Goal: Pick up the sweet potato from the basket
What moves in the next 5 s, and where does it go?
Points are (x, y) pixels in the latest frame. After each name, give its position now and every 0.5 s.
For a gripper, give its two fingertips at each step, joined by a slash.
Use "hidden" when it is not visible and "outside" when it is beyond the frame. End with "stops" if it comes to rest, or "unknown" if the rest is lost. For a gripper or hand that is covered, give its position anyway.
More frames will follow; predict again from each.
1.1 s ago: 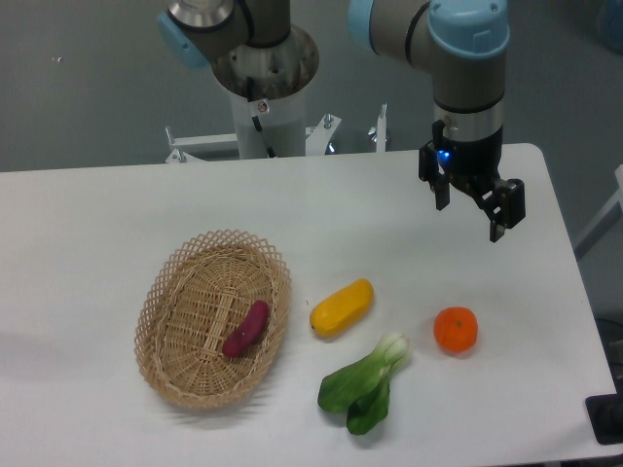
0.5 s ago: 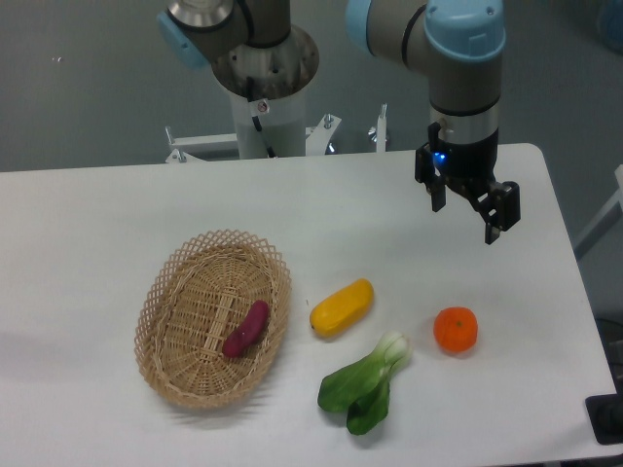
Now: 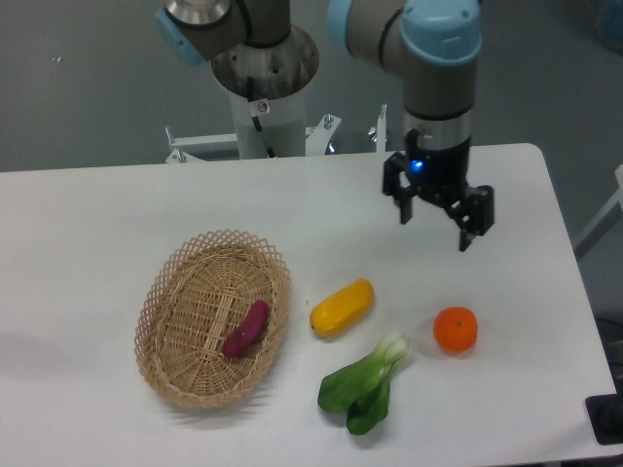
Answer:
purple sweet potato: (246, 329) (246, 329) (246, 329) (246, 329) (246, 329) (246, 329) (245, 329) (246, 331) (282, 329) (370, 301) (446, 262)
gripper: (468, 244)/(413, 219) (377, 281)/(318, 262) (293, 311)/(244, 286) (264, 335)/(221, 306) (258, 345)/(218, 314) (261, 346)/(222, 316) (250, 341)/(237, 331) (247, 338)/(241, 334) (267, 347)/(261, 342) (374, 308)/(366, 303) (463, 258)/(456, 254)

